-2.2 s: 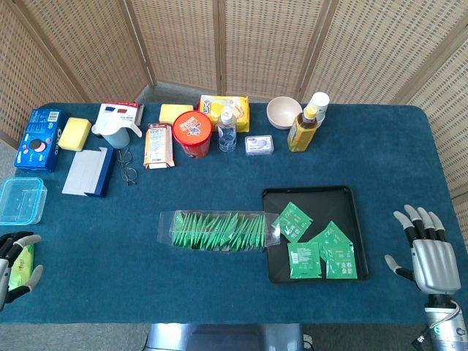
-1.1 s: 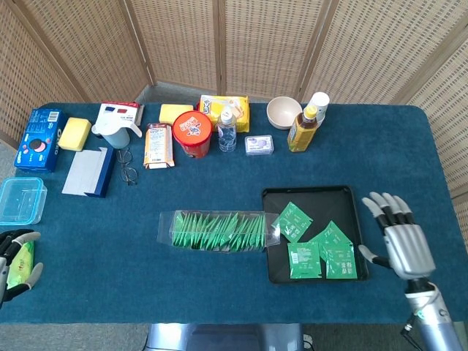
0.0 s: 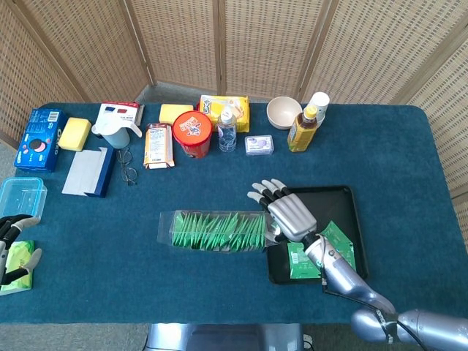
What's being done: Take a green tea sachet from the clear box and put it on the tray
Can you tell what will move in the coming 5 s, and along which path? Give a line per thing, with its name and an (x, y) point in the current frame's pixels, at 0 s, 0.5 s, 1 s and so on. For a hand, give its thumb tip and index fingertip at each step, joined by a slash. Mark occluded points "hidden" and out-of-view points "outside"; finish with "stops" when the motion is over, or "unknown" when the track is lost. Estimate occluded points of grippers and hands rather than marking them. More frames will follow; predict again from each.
clear plastic box of tea sachets: (219, 230) (218, 230) (217, 227) (219, 222) (220, 219) (220, 217) (218, 215) stops
left hand: (39, 251)/(38, 219) (38, 252)/(37, 221) (36, 253)/(35, 222) (35, 252)/(34, 222) (36, 252)/(34, 222) (35, 254)/(32, 223) (33, 254)/(31, 224) (32, 255)/(30, 224) (29, 254)/(26, 222) (27, 251)/(24, 219) (25, 248)/(22, 216)
right hand: (266, 233)/(249, 195) (258, 223)/(246, 203) (257, 216)/(249, 205) (261, 210)/(257, 204) (262, 206)/(258, 203) (260, 205)/(255, 203) (259, 201)/(249, 190) (261, 193)/(248, 166) (279, 183)/(269, 148) (266, 206)/(256, 180) (244, 237)/(234, 223)

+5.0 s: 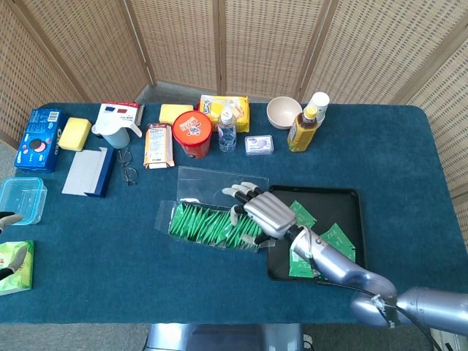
right hand: (244, 237)/(234, 223) (235, 230)/(222, 213) (232, 232)/(216, 215) (236, 232)/(219, 217) (236, 232)/(218, 218) (231, 230)/(216, 219) (228, 228)/(217, 219) (226, 227)/(218, 220) (225, 226)/(219, 221) (228, 222)/(223, 217) (238, 211)/(234, 205)

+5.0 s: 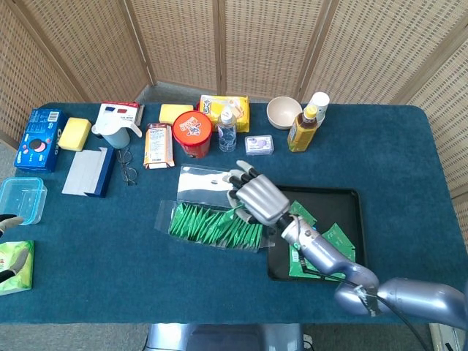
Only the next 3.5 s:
green tea sachet: (226, 219) (265, 200) (311, 206) (329, 219) (330, 223) (327, 220) stops
left hand: (27, 250)/(23, 219) (28, 250)/(23, 219) (30, 250)/(27, 219) (30, 250)/(27, 219) (27, 252)/(24, 221) (23, 260)/(21, 230) (20, 275)/(16, 245) (26, 282)/(23, 251)
right hand: (238, 211)/(234, 205) (273, 200)/(269, 194) (321, 206)/(318, 200) (337, 219)/(336, 212) (331, 221)/(323, 203) (334, 216)/(324, 187) (364, 228)/(358, 203) (388, 250)/(386, 226)

